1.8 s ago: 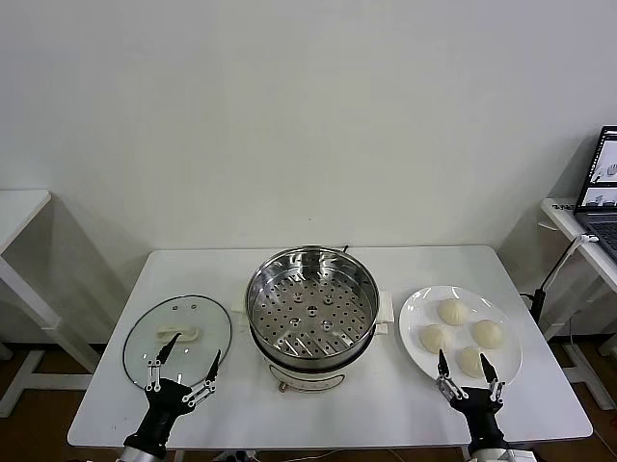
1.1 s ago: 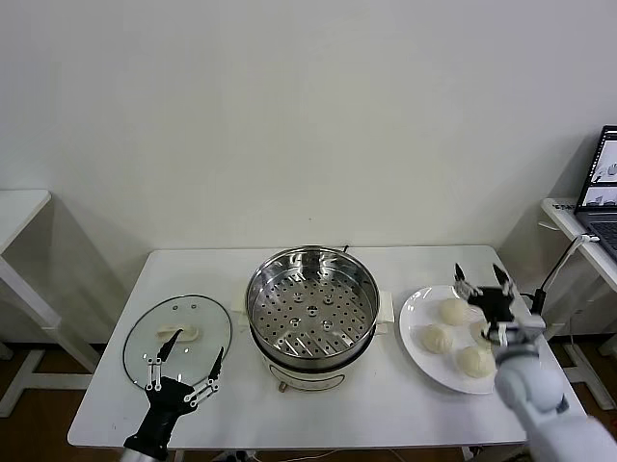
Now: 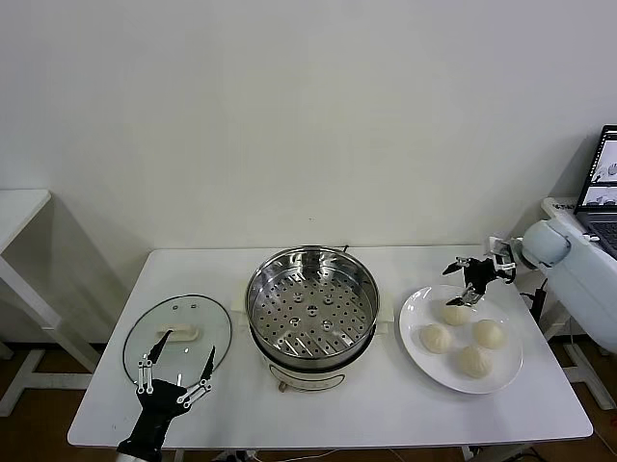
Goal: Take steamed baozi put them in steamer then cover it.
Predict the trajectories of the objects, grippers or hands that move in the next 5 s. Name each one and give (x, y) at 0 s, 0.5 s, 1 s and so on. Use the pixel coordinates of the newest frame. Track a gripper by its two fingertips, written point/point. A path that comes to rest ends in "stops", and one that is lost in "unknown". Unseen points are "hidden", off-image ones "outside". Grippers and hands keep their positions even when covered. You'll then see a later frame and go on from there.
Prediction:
white baozi: (453, 311) (453, 311) (453, 311) (453, 311) (420, 273) (383, 255) (341, 266) (315, 274) (312, 277) (309, 281) (308, 283)
robot's left gripper: (168, 330)/(214, 346) (167, 334)/(213, 350) (166, 334)/(212, 349) (164, 334)/(210, 349) (162, 330)/(209, 345) (163, 329)/(211, 344) (161, 329)/(210, 345) (159, 328)/(208, 343) (156, 328)/(205, 343) (159, 327)/(208, 342) (162, 326)/(211, 341)
robot's right gripper: (451, 280)/(457, 311) (458, 289)/(469, 319) (454, 294)/(465, 324) (454, 298)/(463, 322) (420, 257)/(436, 280) (348, 235)/(374, 248) (312, 262)/(341, 268) (301, 279)/(329, 282) (295, 277)/(330, 283) (351, 238)/(379, 265) (422, 273)/(438, 304)

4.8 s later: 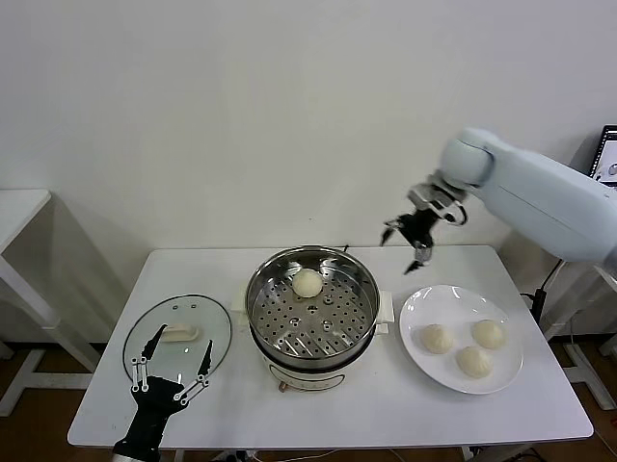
white baozi: (436, 338) (436, 338) (436, 338) (436, 338) (432, 314) (373, 285) (330, 275) (308, 292) (286, 310) (278, 317) (279, 317)
robot's right gripper: (404, 256)/(424, 286) (432, 300)/(446, 331) (435, 320)/(448, 352) (433, 326)/(444, 353) (425, 293)/(437, 316) (364, 249)/(381, 273) (305, 273)/(323, 297) (281, 294)/(297, 317) (273, 305)/(289, 329) (283, 290)/(305, 321) (392, 262)/(413, 294)

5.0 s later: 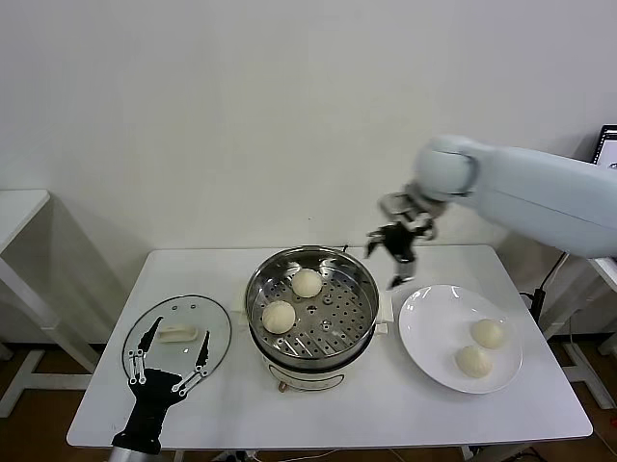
white baozi: (474, 361) (474, 361) (474, 361) (474, 361) (466, 348) (423, 298) (358, 278) (336, 308) (322, 330) stops
robot's left gripper: (158, 317)/(208, 331) (157, 321)/(207, 335) (155, 322)/(206, 336) (152, 323)/(203, 337) (148, 320)/(199, 333) (148, 317)/(200, 331) (146, 316)/(198, 329) stops
robot's right gripper: (392, 262)/(413, 294) (459, 313)/(480, 347) (468, 339)/(488, 373) (468, 348)/(487, 379) (465, 337)/(481, 362) (406, 270)/(428, 292) (336, 283)/(366, 292) (315, 319)/(347, 318) (309, 338)/(342, 331) (302, 334)/(342, 325) (336, 256)/(370, 279)

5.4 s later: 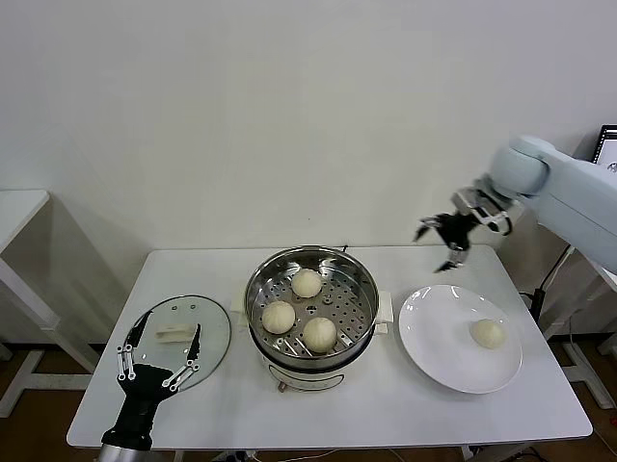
white baozi: (488, 334) (488, 334) (488, 334) (488, 334) (461, 291) (402, 269) (353, 281) (343, 295) stops
robot's left gripper: (147, 312)/(199, 325) (146, 314)/(198, 327) (143, 315)/(196, 328) (140, 313)/(192, 326) (141, 310)/(194, 323) (144, 306)/(197, 318) (146, 303)/(198, 315) (140, 302)/(193, 314) (134, 300)/(189, 311) (139, 293)/(192, 307) (151, 288)/(193, 307)
robot's right gripper: (429, 245)/(448, 277) (480, 294)/(496, 326) (489, 316)/(504, 348) (489, 322)/(500, 347) (470, 286)/(484, 310) (392, 251)/(408, 275) (344, 272)/(360, 296) (341, 283)/(357, 306) (337, 277)/(357, 308) (294, 237)/(303, 275) (352, 156)/(321, 184)

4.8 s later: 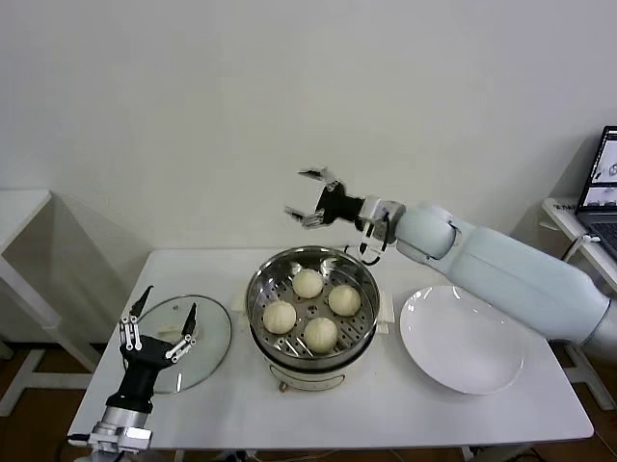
glass lid with white handle: (177, 343) (177, 343) (177, 343) (177, 343) (177, 343) (177, 343) (177, 343) (172, 342) (165, 342) (186, 298) (222, 264)
robot's left gripper: (147, 287)/(195, 304) (152, 300)/(182, 322) (157, 318)/(174, 340) (165, 324)/(178, 345) (164, 314)/(177, 334) (164, 305)/(177, 325) (166, 301)/(178, 321) (172, 310)/(176, 318) (163, 311)/(165, 314) (122, 266)/(125, 269) (195, 223)/(199, 227)
robot's right gripper: (307, 169)/(289, 207) (420, 184)/(382, 198) (470, 247)/(430, 250) (478, 273)/(438, 273) (478, 285)/(437, 285) (477, 289)/(436, 289) (479, 287)/(438, 287) (480, 284)/(439, 285) (478, 284)/(437, 285) (481, 281)/(440, 282) (484, 282)/(442, 282)

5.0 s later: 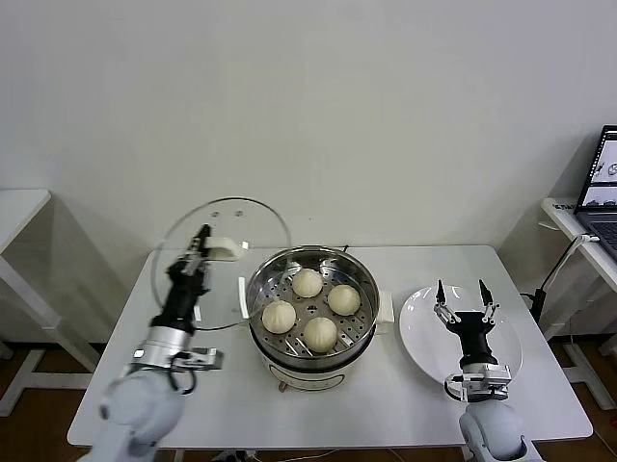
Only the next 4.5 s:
glass lid with white handle: (222, 264) (288, 279) (307, 294) (308, 296) (310, 299) stops
robot's left gripper: (195, 223)/(199, 227) (273, 236)/(275, 240) (300, 252)/(301, 256) (308, 255)/(309, 259) (311, 259)/(312, 263) (311, 263)/(311, 267) (303, 256)/(304, 273) (293, 257)/(302, 288) (235, 248)/(267, 276) (171, 270)/(215, 283)
robot's right gripper: (484, 282)/(442, 282) (486, 287)/(445, 286) (487, 291)/(446, 290) (486, 293)/(445, 293) (486, 292)/(446, 292) (486, 291)/(446, 290) (484, 291)/(444, 291) (487, 287)/(446, 288) (482, 292)/(442, 292) (478, 305)/(439, 304)

